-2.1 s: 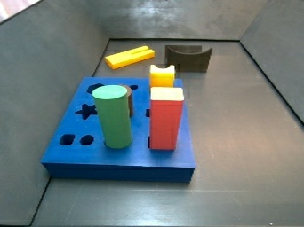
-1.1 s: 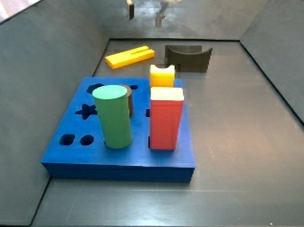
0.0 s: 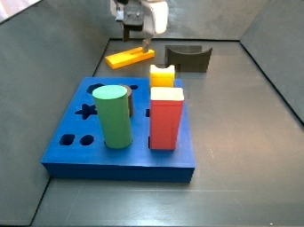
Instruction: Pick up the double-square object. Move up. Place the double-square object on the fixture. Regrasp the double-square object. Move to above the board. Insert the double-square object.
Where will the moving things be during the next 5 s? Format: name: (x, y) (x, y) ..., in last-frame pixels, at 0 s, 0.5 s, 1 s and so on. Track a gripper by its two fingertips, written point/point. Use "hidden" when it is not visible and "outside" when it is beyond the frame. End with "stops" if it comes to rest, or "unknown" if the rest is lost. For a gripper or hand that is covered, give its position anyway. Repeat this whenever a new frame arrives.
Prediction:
yellow double-square object: (130, 57) (130, 57) (130, 57) (130, 57) (131, 57) (132, 51) (132, 39) (131, 27) (129, 12) (128, 1) (145, 2)
gripper: (145, 53)/(128, 44) (147, 64)/(133, 53) (145, 64)/(132, 54) (140, 61)/(135, 57) (142, 60)/(137, 56) (143, 58)/(138, 53) (143, 44)/(137, 41) (143, 31)/(137, 27) (142, 14)/(136, 12) (145, 1)/outside (162, 2)/(150, 0)

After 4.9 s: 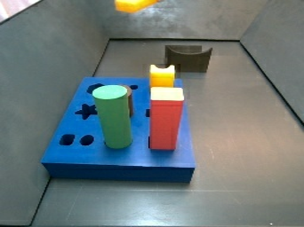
yellow double-square object: (141, 1) (162, 4) (175, 3) (185, 2) (196, 1) (195, 1) (194, 18) (192, 42) (190, 50) stops
gripper: (158, 1)/(147, 0) (176, 2)/(162, 2) (191, 3)/(176, 4) (200, 6)/(185, 7) (201, 6)/(186, 7) (201, 7)/(186, 7) (198, 28)/(184, 28) (196, 51)/(183, 51) (205, 50)/(177, 50) (210, 28)/(180, 28) (220, 8)/(185, 6)

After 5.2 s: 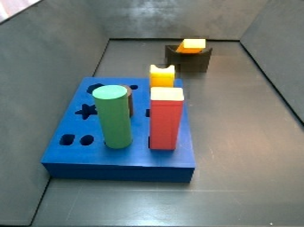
yellow double-square object: (190, 50) (190, 50) (190, 50) (190, 50) (190, 50) (190, 50) (190, 50) (190, 50) (190, 50) (195, 37) (204, 15)
gripper: outside outside outside outside outside outside outside (214, 15)/(181, 15) (210, 38)/(179, 38) (202, 43)/(189, 43) (214, 15)/(200, 15)

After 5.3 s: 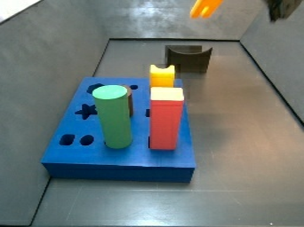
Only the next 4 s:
yellow double-square object: (210, 2) hidden hidden hidden hidden hidden (176, 42) (170, 64) (163, 81)
gripper: outside outside outside outside outside outside (191, 23)/(165, 23) (185, 46)/(160, 46) (175, 62)/(151, 62)

